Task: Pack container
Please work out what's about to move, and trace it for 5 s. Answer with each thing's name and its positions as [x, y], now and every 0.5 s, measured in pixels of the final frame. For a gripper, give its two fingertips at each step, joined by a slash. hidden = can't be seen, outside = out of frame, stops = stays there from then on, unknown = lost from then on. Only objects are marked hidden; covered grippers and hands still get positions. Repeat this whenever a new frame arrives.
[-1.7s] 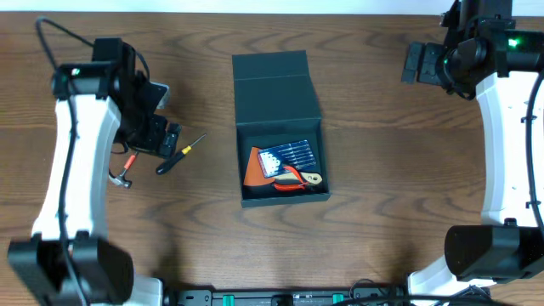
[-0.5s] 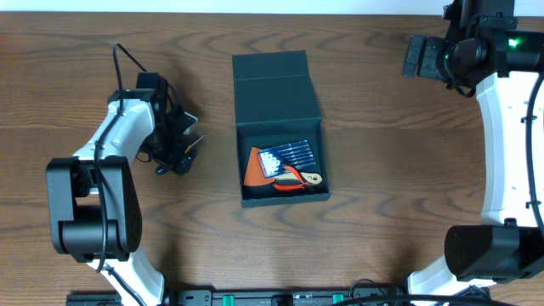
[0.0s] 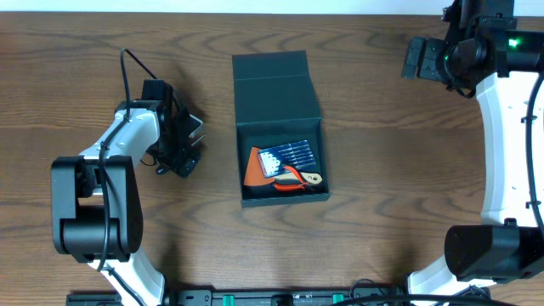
black and yellow screwdriver: [178, 156] [178, 156] [178, 156] [179, 156] [178, 156] hidden hidden hidden hidden hidden [280, 145]
robot's left gripper: [161, 151]/[190, 171] [167, 153]/[189, 169] [171, 156]/[184, 166] [175, 159]/[180, 162] [176, 160]/[178, 161] [179, 155]/[182, 156] [254, 130]/[256, 133] [279, 147]/[279, 150] [271, 150]/[273, 164] [264, 146]/[269, 168] [214, 100]/[241, 139]

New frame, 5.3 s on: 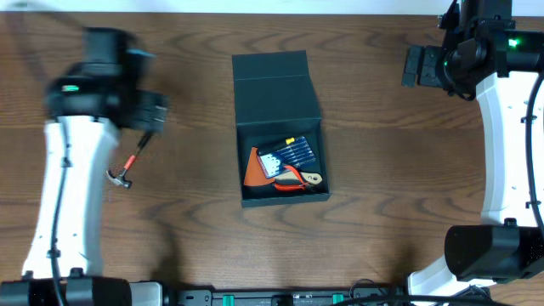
robot's left gripper: [96, 107]/[146, 113] [65, 155]/[113, 139] [96, 182]/[138, 165] [103, 187]/[140, 167] [108, 191]/[143, 170] [107, 189]/[141, 168] [103, 188]/[138, 167] [103, 188]/[137, 168] [102, 189]/[137, 169] [107, 188]/[134, 172] [112, 186]/[129, 175]
robot's right gripper: [406, 72]/[455, 78] [407, 69]/[456, 75] [408, 72]/[456, 76] [407, 74]/[456, 78] [407, 75]/[456, 79] [407, 77]/[456, 81] [407, 78]/[456, 82] [406, 83]/[455, 87] stops

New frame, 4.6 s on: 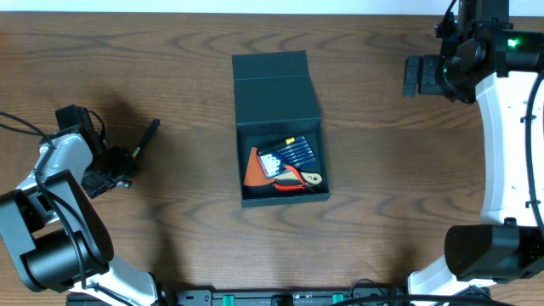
small claw hammer: [135, 156] [132, 154] [132, 154] [135, 154] [139, 155] [144, 149] [150, 144] [195, 116] [261, 124] [286, 130] [284, 140]
robot's left gripper: [108, 188]/[133, 173] [114, 185]/[128, 176] [117, 183]/[125, 178] [118, 182]/[124, 179] [119, 182]/[123, 179] [119, 182]/[123, 179] [118, 175]/[122, 173] [167, 122]/[172, 122] [240, 123]/[244, 125] [248, 135]/[252, 136] [245, 145]/[249, 146]

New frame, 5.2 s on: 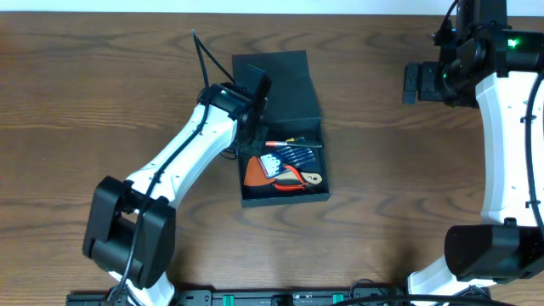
small claw hammer: [283, 144] [284, 145] [286, 144] [273, 148] stops
dark box with hinged lid: [280, 129] [280, 129] [276, 129] [265, 131] stops
orange scraper with wooden handle: [275, 172] [275, 172] [270, 173] [258, 175] stops
precision screwdriver set in case: [286, 157] [286, 157] [284, 158] [273, 159] stops
red-handled pliers: [292, 180] [292, 180] [290, 181] [278, 184] stops
robot's left gripper: [245, 148]/[249, 149] [247, 150]/[251, 151] [237, 150]/[264, 157] [229, 149]/[266, 160] [220, 128]/[262, 139] [183, 117]/[227, 122] [185, 131]/[226, 135] [167, 137]/[207, 136] [173, 145]/[211, 144] [180, 145]/[217, 144] [180, 145]/[218, 144]
robot's right gripper: [406, 93]/[455, 96] [406, 95]/[455, 98] [406, 95]/[455, 98] [406, 95]/[455, 98] [407, 96]/[435, 96] [366, 109]/[366, 109] [348, 138]/[348, 138] [344, 139]/[344, 139] [339, 139]/[339, 139] [329, 143]/[329, 143] [317, 152]/[317, 152]

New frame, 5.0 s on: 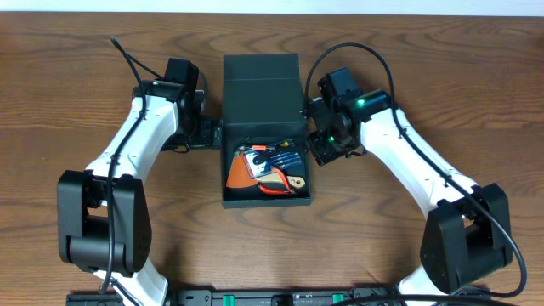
black and yellow screwdriver: [276, 147] [276, 147] [276, 147] [276, 149] [276, 152] [274, 155] stops
small claw hammer: [270, 148] [270, 148] [270, 148] [269, 149] [268, 152] [265, 155] [264, 157] [264, 157] [264, 157] [265, 156] [269, 149]
robot's right gripper: [317, 152]/[317, 152] [313, 146]/[313, 146] [310, 147]/[310, 147] [306, 150]/[306, 150] [303, 154]/[303, 154] [300, 162]/[300, 162] [289, 142]/[290, 141] [293, 158]/[293, 158] [289, 172]/[289, 172] [282, 169]/[284, 167] [297, 157]/[299, 155]

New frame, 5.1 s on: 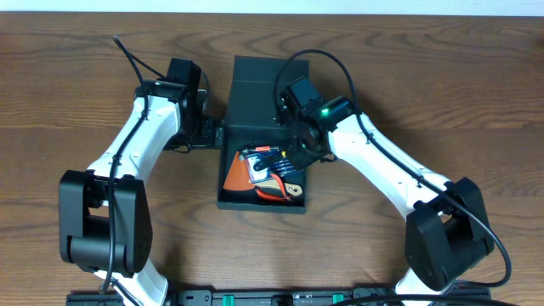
black and yellow screwdriver: [276, 157] [280, 156] [279, 155] [278, 155] [278, 155] [282, 156] [289, 158] [289, 157] hidden hidden [284, 148]
small claw hammer: [270, 149] [275, 145] [274, 146] [273, 147] [273, 149] [276, 153] [275, 160] [270, 166] [259, 172] [255, 173] [254, 173]
dark box with hinged lid: [266, 135] [269, 134] [268, 134] [267, 134] [267, 134] [271, 135] [277, 137] stops
orange scraper with wooden handle: [256, 179] [260, 178] [259, 178] [259, 178] [258, 178] [261, 178] [266, 181] stops
precision screwdriver set in case: [274, 164] [278, 162] [277, 162] [277, 162] [276, 162] [280, 164] [285, 166] [286, 167] [287, 165] stops
red-handled pliers: [275, 190] [280, 190] [279, 189] [278, 189] [278, 189] [281, 189] [286, 192] stops
robot's right gripper: [299, 155]/[302, 154] [306, 152]/[309, 150] [308, 148]/[308, 148] [329, 140]/[329, 140] [311, 141]/[311, 141] [305, 149]/[305, 149] [309, 173]/[309, 173] [293, 182]/[293, 182] [271, 191]/[272, 191] [272, 193]/[273, 192] [275, 146]/[281, 140]

